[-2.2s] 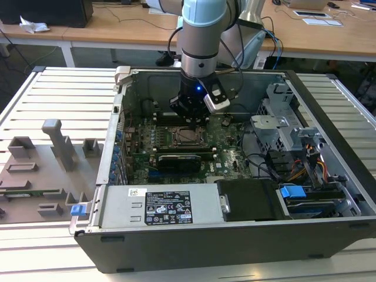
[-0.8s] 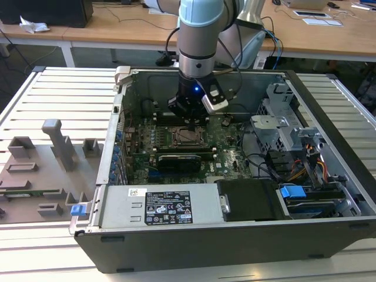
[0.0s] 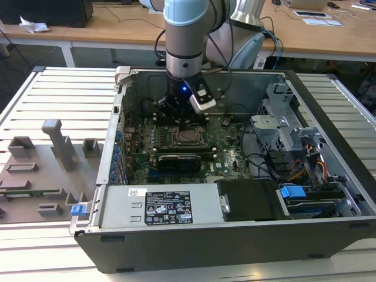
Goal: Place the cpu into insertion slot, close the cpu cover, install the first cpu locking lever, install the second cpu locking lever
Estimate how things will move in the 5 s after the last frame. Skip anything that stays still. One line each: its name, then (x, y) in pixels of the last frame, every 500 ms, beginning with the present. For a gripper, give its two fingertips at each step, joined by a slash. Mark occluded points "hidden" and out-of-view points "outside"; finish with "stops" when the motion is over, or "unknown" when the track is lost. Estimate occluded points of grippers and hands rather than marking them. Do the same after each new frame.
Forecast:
gripper: (182, 129)/(182, 129) (182, 127)/(182, 127) (183, 125)/(183, 125) (187, 125)/(187, 125) (190, 125)/(190, 125) (191, 126)/(191, 126) stops

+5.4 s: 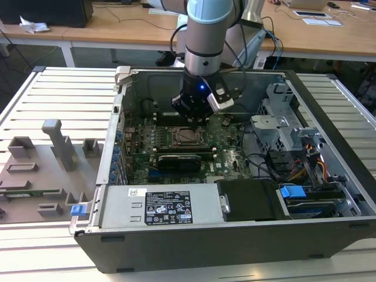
gripper: (194, 129)/(194, 129) (194, 133)/(194, 133) (195, 134)/(194, 134) (195, 132)/(195, 132) (195, 131)/(195, 131) (195, 130)/(195, 130) (195, 128)/(195, 128) (195, 127)/(195, 127) (196, 125)/(195, 125) (196, 122)/(196, 122) (196, 118)/(196, 118)

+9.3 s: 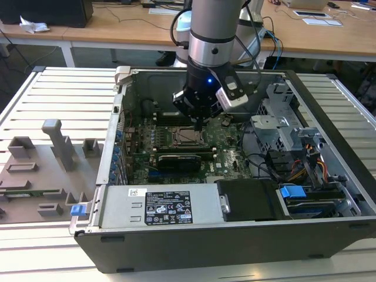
second metal CPU locking lever: (186, 138) (186, 138) (186, 138) (186, 138) (186, 138) (186, 139) (185, 141) (185, 143) stops
gripper: (198, 130)/(198, 130) (199, 132)/(198, 132) (198, 129)/(198, 129) (198, 134)/(198, 134) (197, 138)/(197, 138) (192, 141)/(192, 141) (186, 143)/(186, 143) (179, 146)/(178, 146) (174, 147)/(174, 147) (170, 148)/(170, 148) (169, 145)/(169, 145)

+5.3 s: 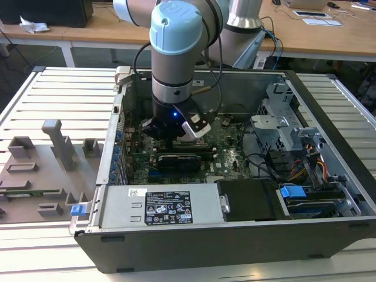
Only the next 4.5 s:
gripper: (169, 147)/(169, 147) (169, 145)/(169, 145) (169, 138)/(169, 138) (169, 136)/(169, 136) (178, 136)/(178, 136) (189, 135)/(188, 135) (192, 132)/(192, 132) (192, 127)/(192, 127) (193, 122)/(193, 122) (193, 119)/(193, 119)

